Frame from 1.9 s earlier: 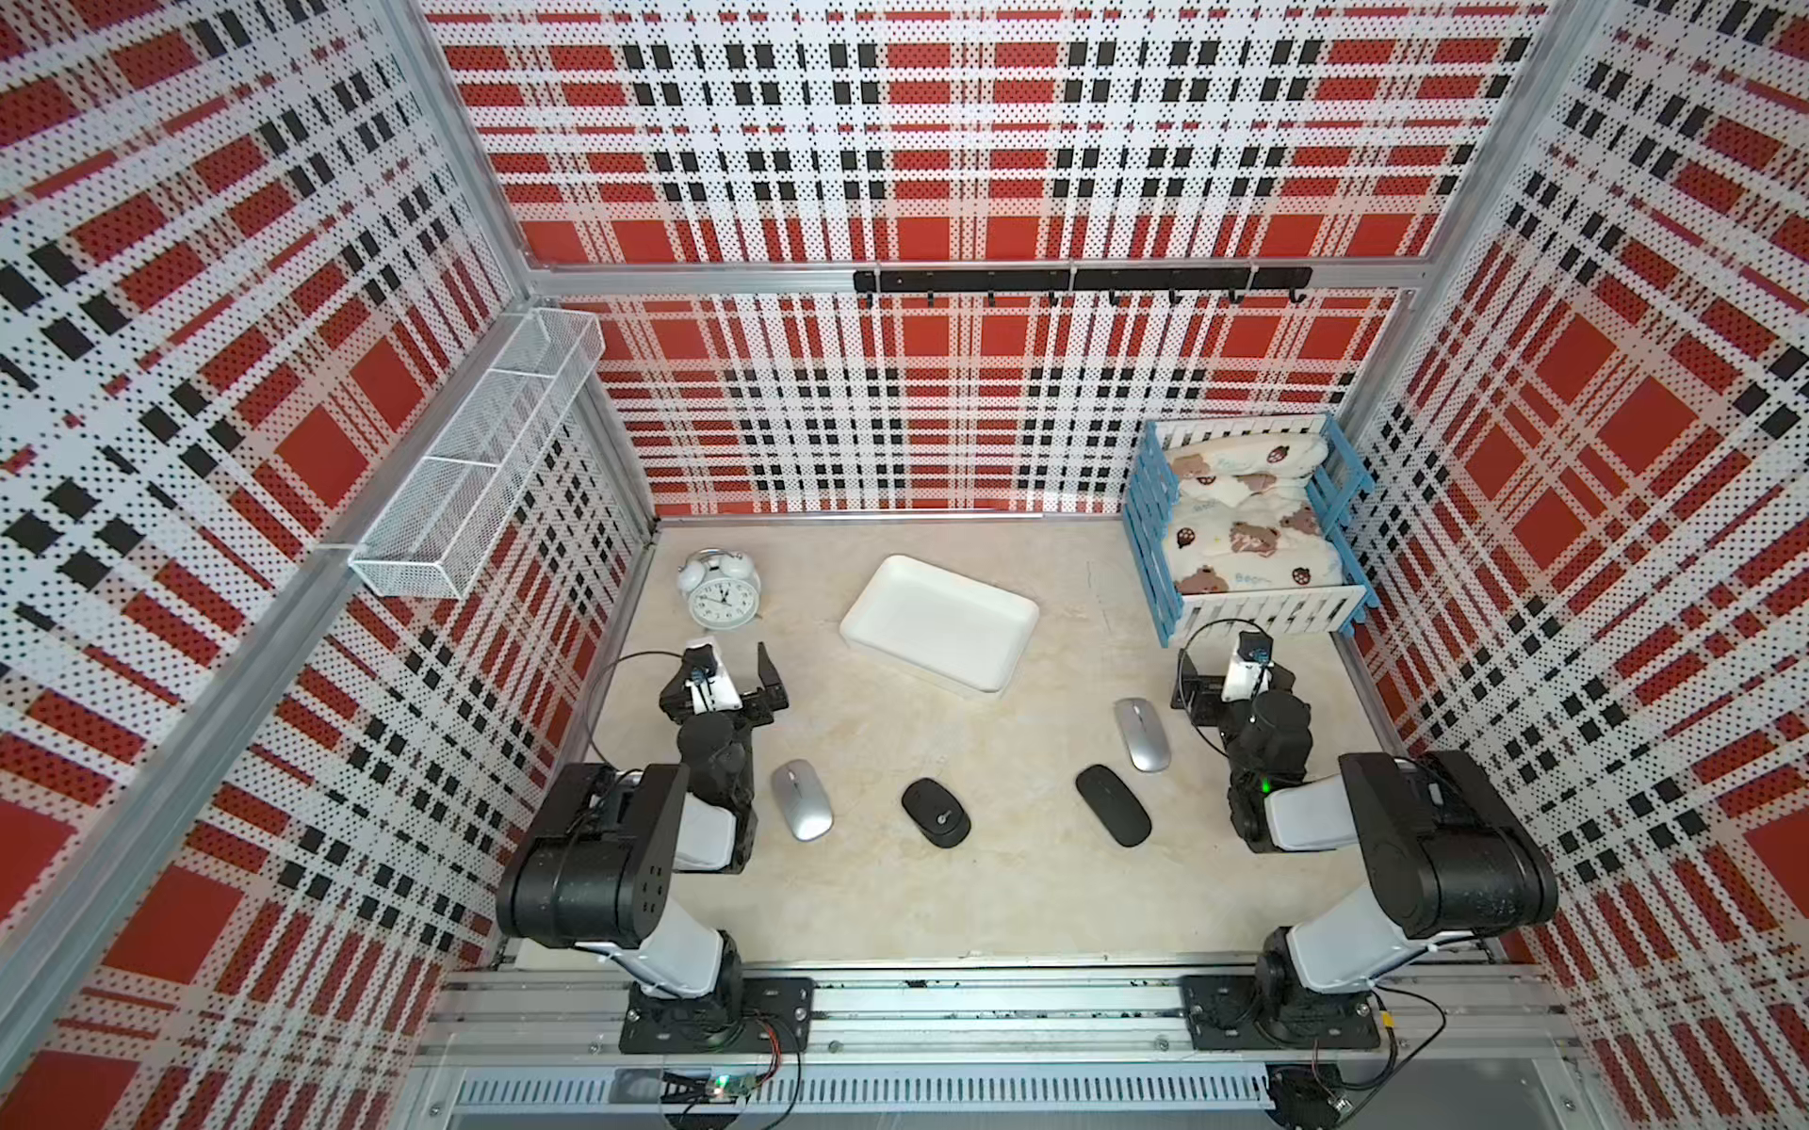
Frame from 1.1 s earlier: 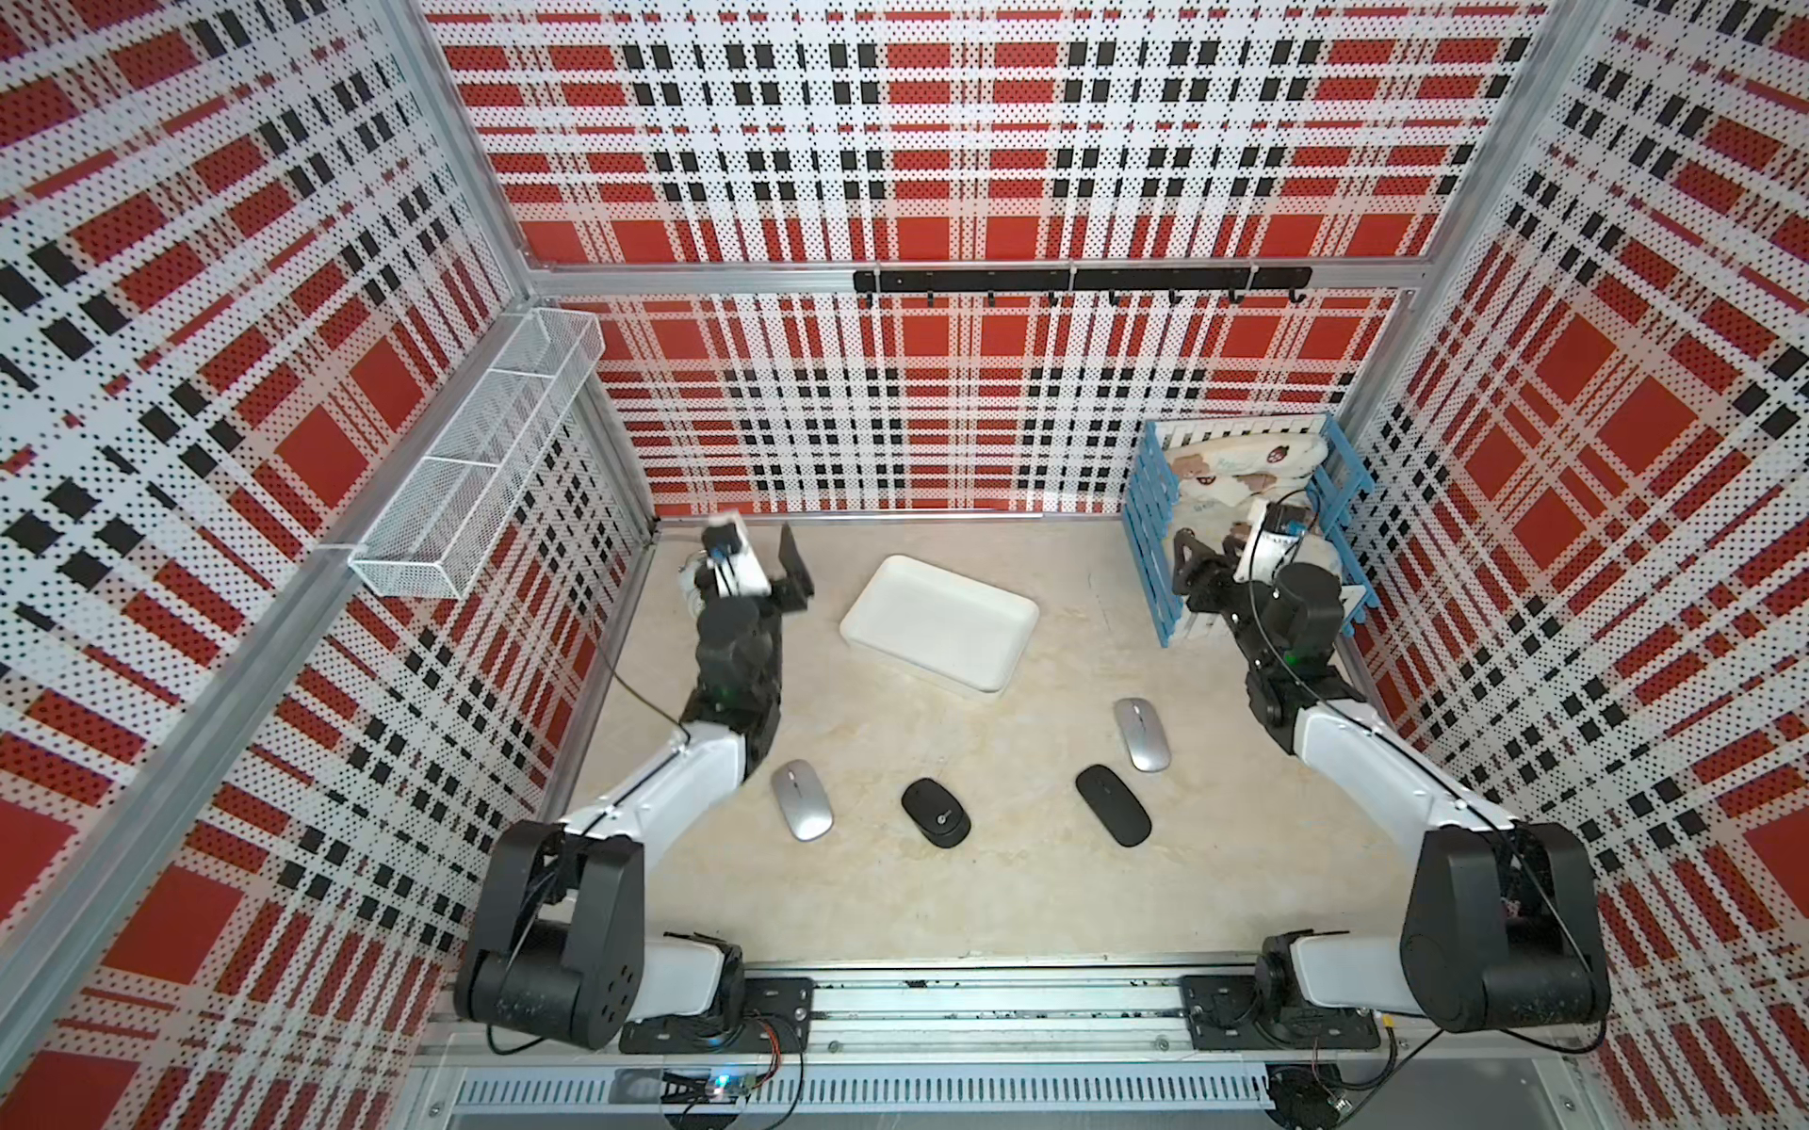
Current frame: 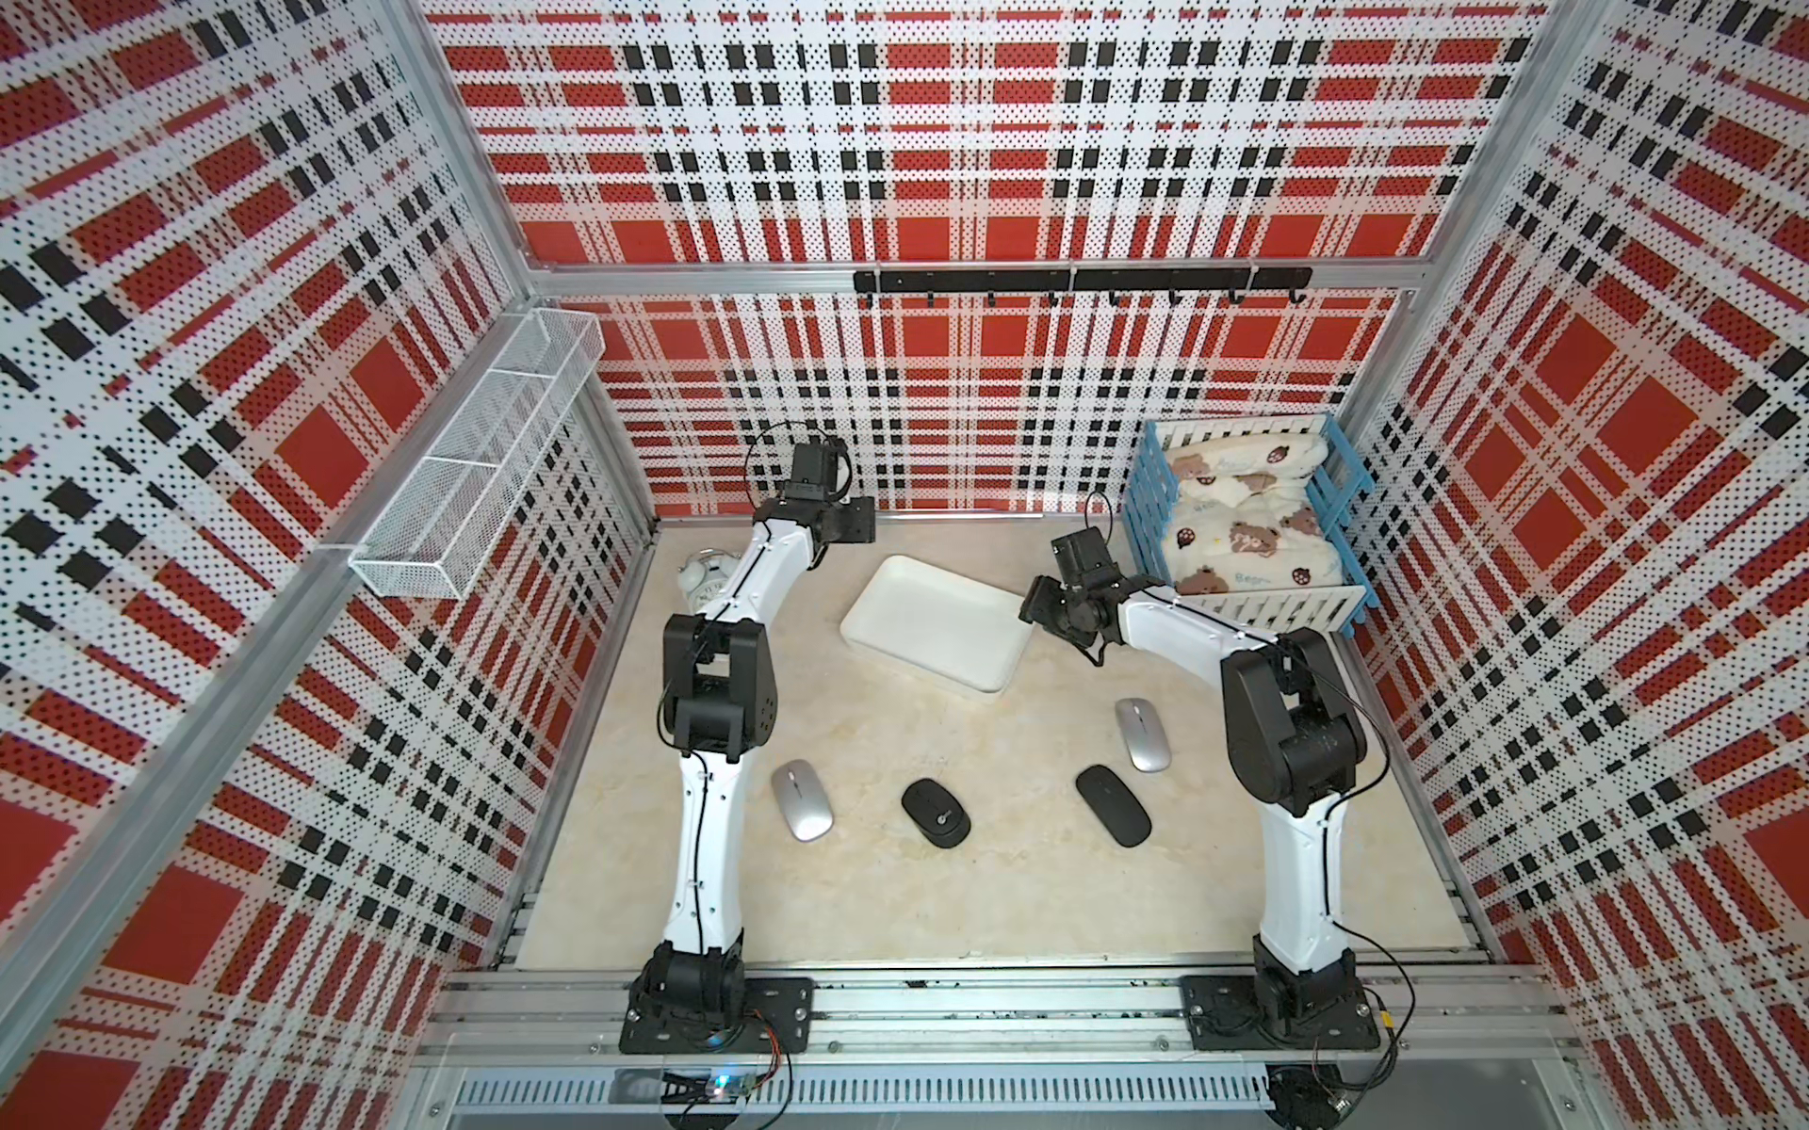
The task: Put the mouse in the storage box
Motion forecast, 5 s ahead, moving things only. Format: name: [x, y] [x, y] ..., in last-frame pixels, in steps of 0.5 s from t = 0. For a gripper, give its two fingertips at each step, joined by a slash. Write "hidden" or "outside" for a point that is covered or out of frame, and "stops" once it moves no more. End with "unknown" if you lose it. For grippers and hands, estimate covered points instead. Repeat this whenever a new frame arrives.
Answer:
white storage tray: [941, 621] [940, 621] [950, 613] [978, 644] [969, 698] stops
robot's left gripper: [840, 518]/[877, 519] [865, 581]/[884, 584] [876, 586]/[879, 586] [890, 638]/[893, 638] [870, 691]/[874, 691] [877, 679]/[881, 679] [862, 682]/[884, 680] [855, 656]/[887, 654] [725, 729]/[788, 690] [778, 793]/[837, 758] [787, 796]/[840, 767]
robot's right gripper: [1023, 606]/[1058, 623] [1016, 622]/[1041, 634] [1031, 626]/[1034, 627] [1061, 627]/[1063, 627] [1063, 689]/[1065, 689] [1066, 678]/[1069, 678] [1064, 681]/[1084, 682] [1061, 668]/[1098, 670] [990, 662]/[1023, 649] [948, 683]/[977, 664] [954, 674]/[985, 656]

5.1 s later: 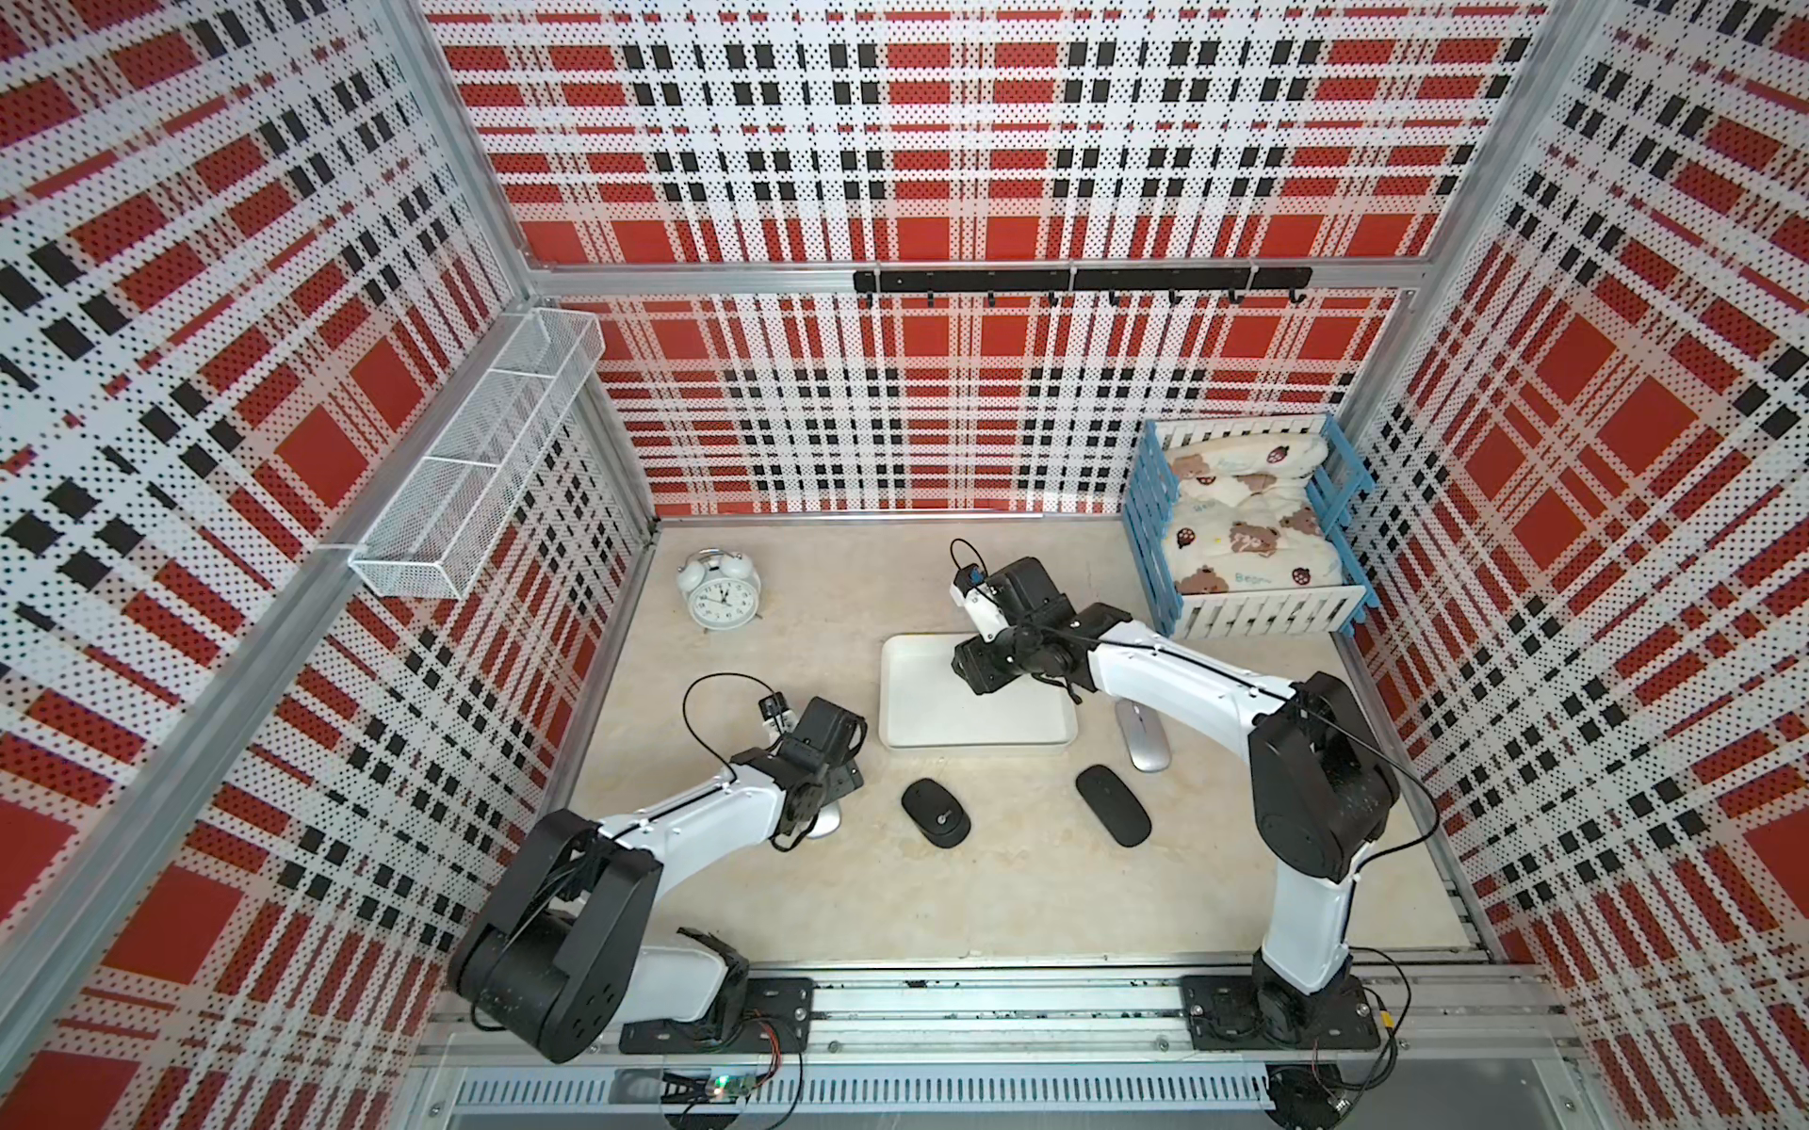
silver mouse: [817, 799] [828, 797] [840, 794] [884, 717] [914, 669] [911, 694] stops
robot's left gripper: [788, 795]/[841, 769] [804, 792]/[841, 778] [812, 785]/[854, 774] [828, 658]/[872, 649] [897, 650]/[938, 648] [895, 683]/[934, 681] [896, 689]/[934, 688] [894, 687]/[940, 688] [903, 654]/[953, 652] [912, 753]/[974, 746] [915, 811]/[978, 795]
robot's right gripper: [953, 669]/[984, 651] [957, 662]/[988, 645] [958, 658]/[990, 642] [971, 645]/[1004, 630] [1030, 612]/[1068, 607] [1036, 629]/[1072, 625] [1031, 632]/[1066, 628] [1029, 633]/[1065, 628] [1026, 637]/[1063, 630] [1046, 665]/[1087, 658] [1046, 659]/[1087, 651]

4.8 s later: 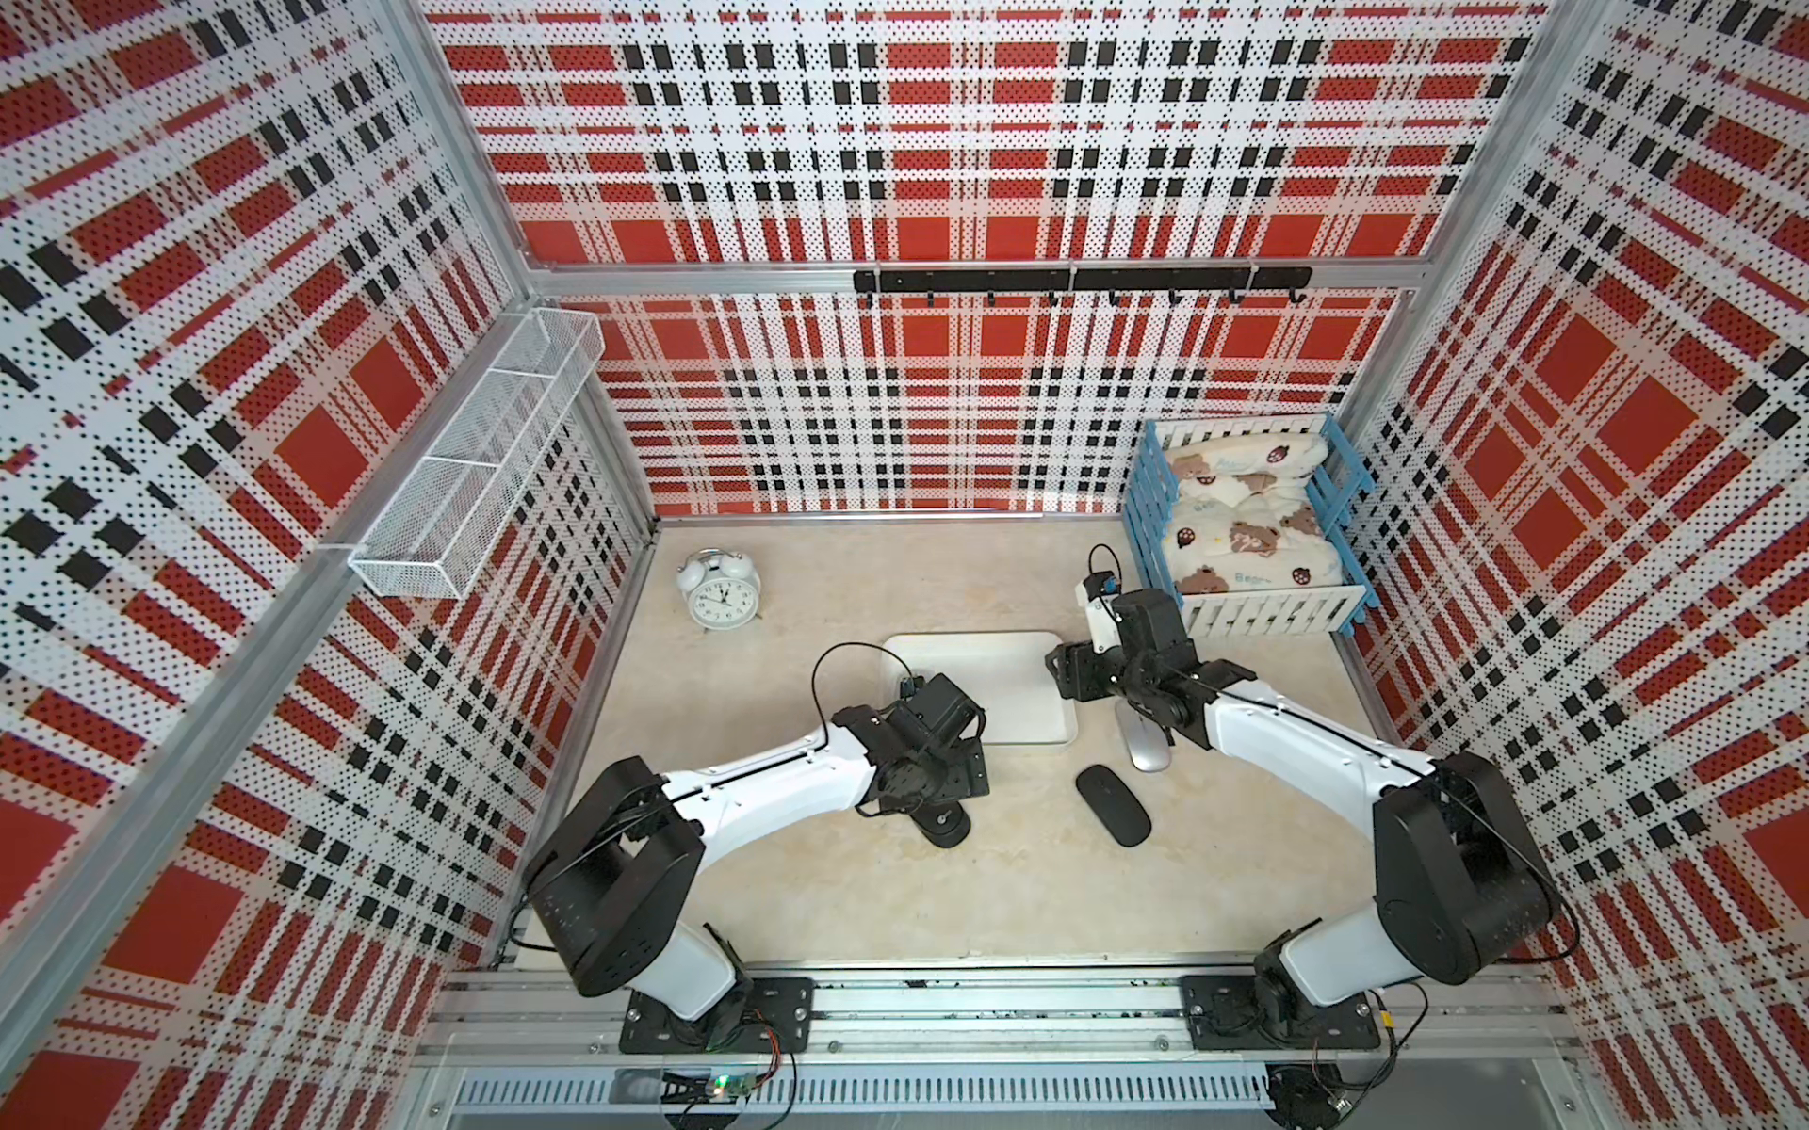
rounded black mouse: [936, 814] [940, 815] [945, 816] [950, 816] [950, 816] [950, 813] [949, 783] [944, 707] [946, 683] [956, 697] [953, 706]
robot's left gripper: [915, 791]/[979, 778] [914, 818]/[976, 802] [921, 812]/[979, 798] [925, 808]/[975, 801] [922, 800]/[978, 798] [929, 804]/[974, 806] [929, 763]/[976, 763] [906, 671]/[953, 668] [928, 664]/[971, 666] [936, 680]/[978, 682] [936, 689]/[977, 691]

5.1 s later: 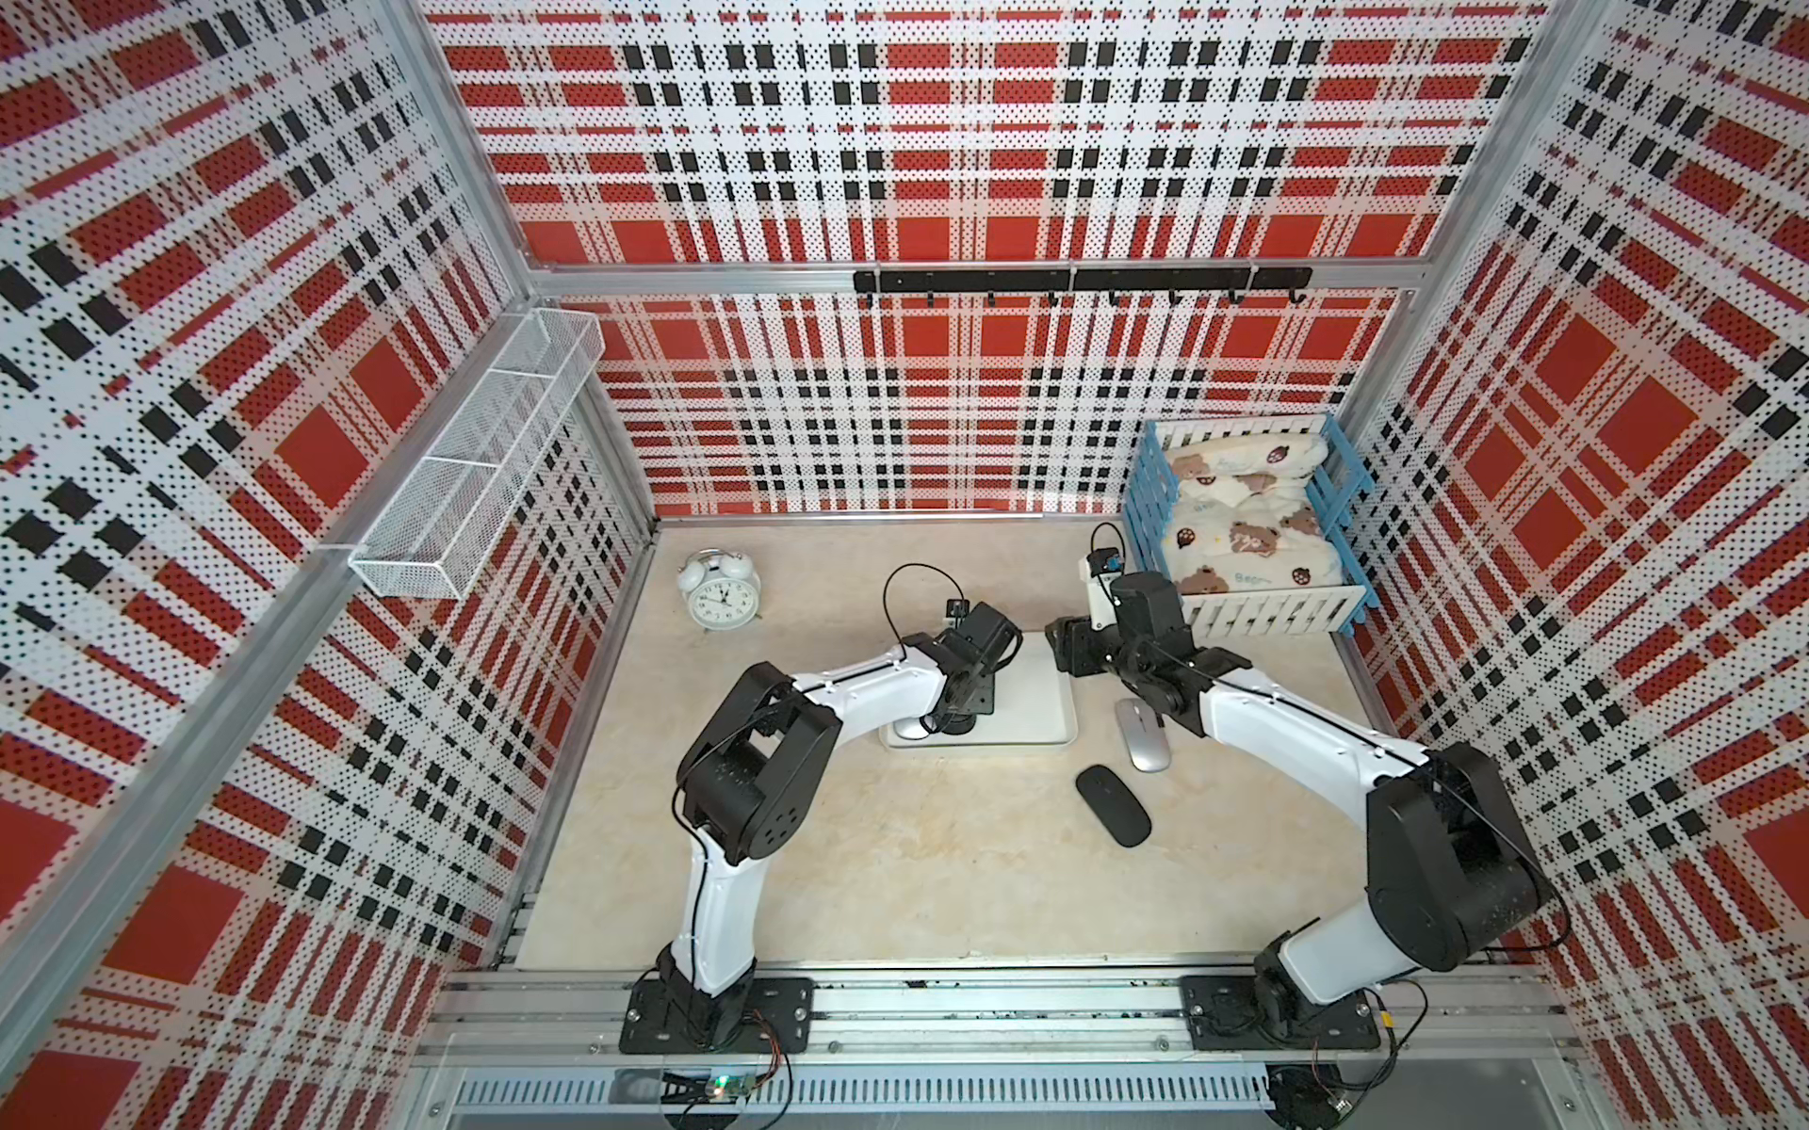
slim black mouse: [1114, 805] [1114, 805] [1114, 805] [1114, 805] [1114, 805] [1114, 805] [1114, 805] [1114, 805] [1108, 791] [1032, 684] [1003, 702]
robot's left gripper: [936, 689]/[977, 691] [935, 695]/[976, 697] [930, 700]/[973, 703] [927, 693]/[978, 696] [930, 645]/[986, 643] [936, 656]/[995, 665] [958, 664]/[1015, 690] [963, 667]/[1021, 696] [938, 653]/[999, 672] [877, 629]/[942, 628] [868, 634]/[934, 631]
robot's right gripper: [1048, 630]/[1087, 625] [1047, 631]/[1087, 626] [1047, 632]/[1086, 627] [1046, 632]/[1085, 627] [1057, 647]/[1097, 640] [1066, 752]/[1108, 741] [1087, 796]/[1134, 787] [1086, 807]/[1135, 796] [1086, 792]/[1129, 784] [1009, 681]/[1050, 678] [975, 703]/[1015, 702]

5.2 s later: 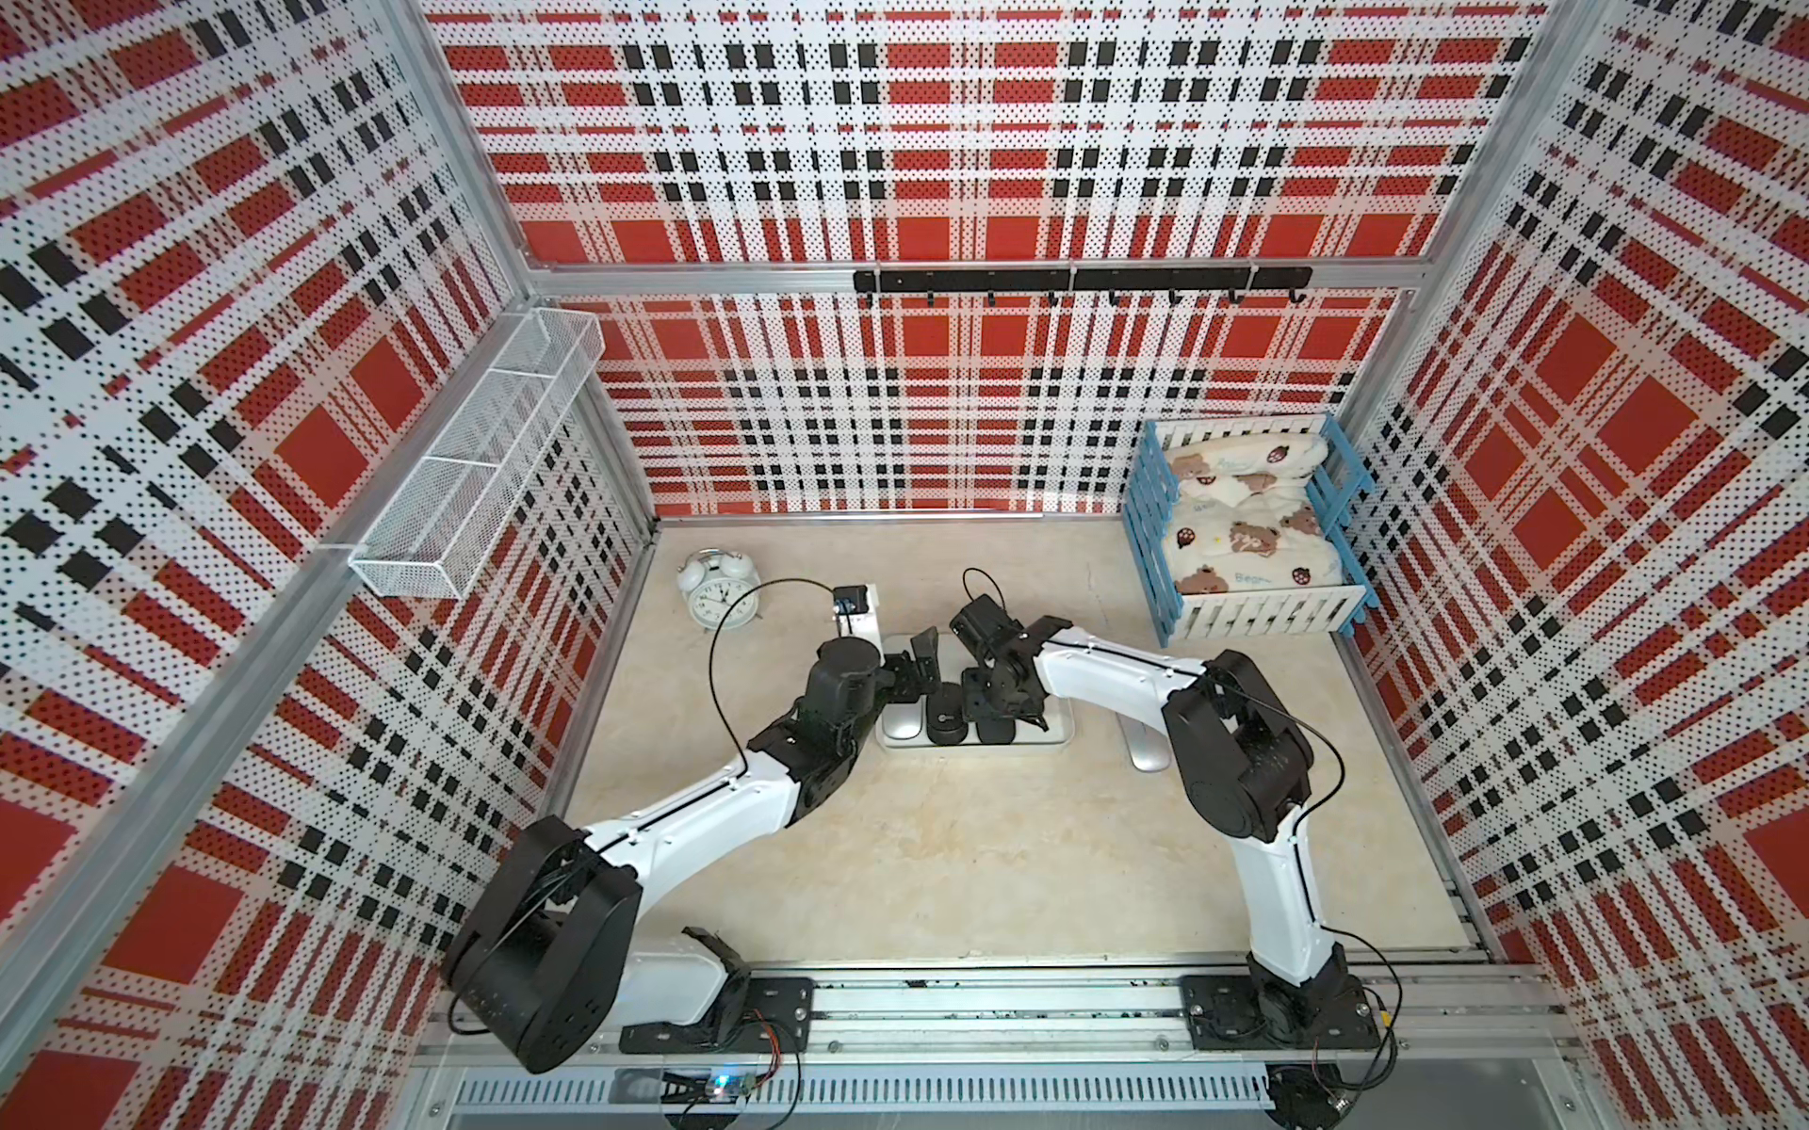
silver mouse: [1142, 734] [1142, 734] [1142, 734] [1142, 734] [1142, 735] [1142, 737] [1136, 740] [1136, 743] [1099, 651] [1053, 644] [1045, 679]
robot's left gripper: [867, 636]/[933, 633] [865, 637]/[931, 634] [970, 638]/[1032, 666] [1035, 672]/[1087, 717] [1038, 669]/[1089, 714] [1037, 664]/[1090, 708] [1032, 658]/[1086, 701] [1015, 651]/[1072, 690] [942, 633]/[1004, 655] [891, 638]/[955, 646] [880, 640]/[944, 645]
robot's right gripper: [973, 706]/[1013, 706] [964, 674]/[1018, 672] [1102, 638]/[1159, 646] [1127, 724]/[1184, 725] [1123, 724]/[1176, 723] [1116, 730]/[1165, 731] [1110, 725]/[1157, 728] [1112, 731]/[1155, 732] [1094, 640]/[1138, 639] [1012, 631]/[1054, 622] [1020, 670]/[1060, 661]

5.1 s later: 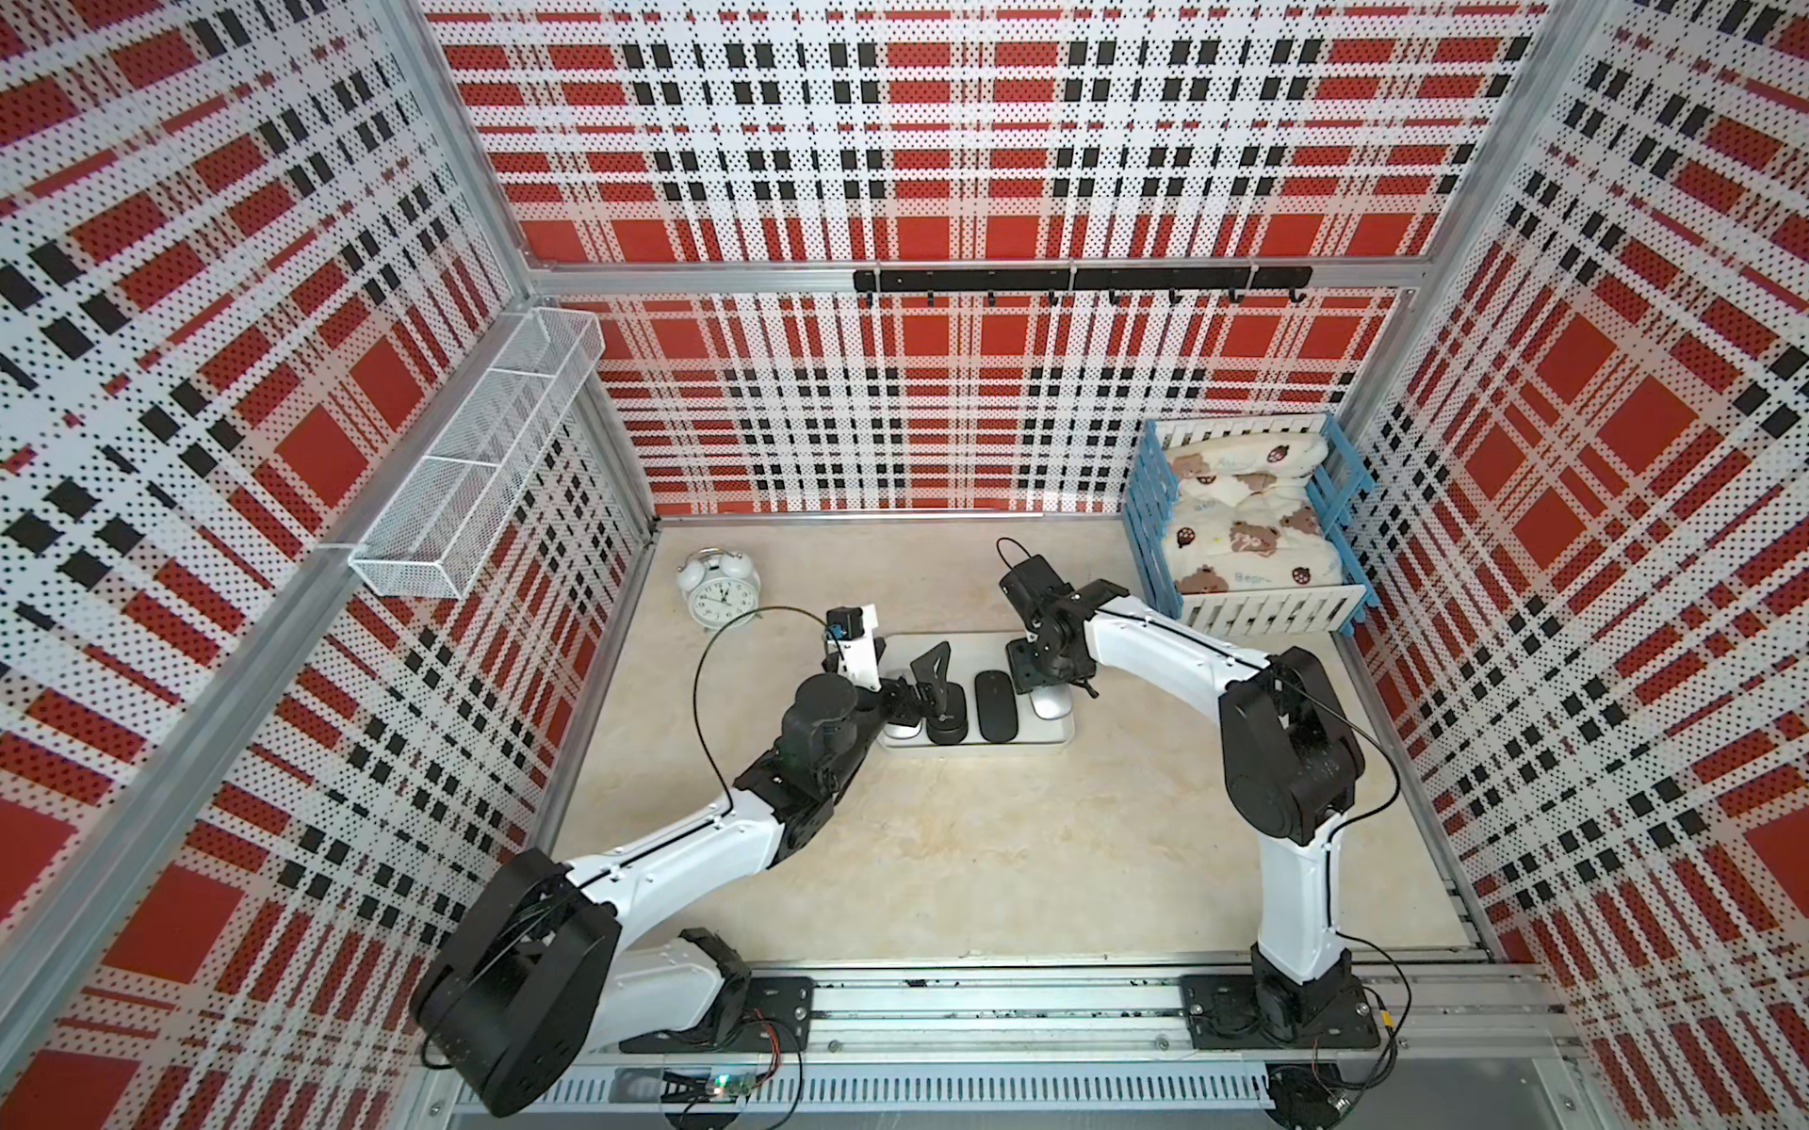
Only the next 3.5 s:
robot's left gripper: [881, 642]/[944, 647] [883, 643]/[946, 648] [884, 646]/[947, 650] [857, 620]/[923, 620] [685, 664]/[760, 630] [641, 721]/[714, 685] [680, 703]/[754, 684] [691, 649]/[763, 639]
robot's right gripper: [1021, 679]/[1061, 670] [1013, 693]/[1052, 685] [1011, 690]/[1055, 682] [1026, 632]/[1083, 620] [1169, 646]/[1244, 643] [1186, 659]/[1258, 666] [1190, 681]/[1262, 684] [1182, 648]/[1252, 646]

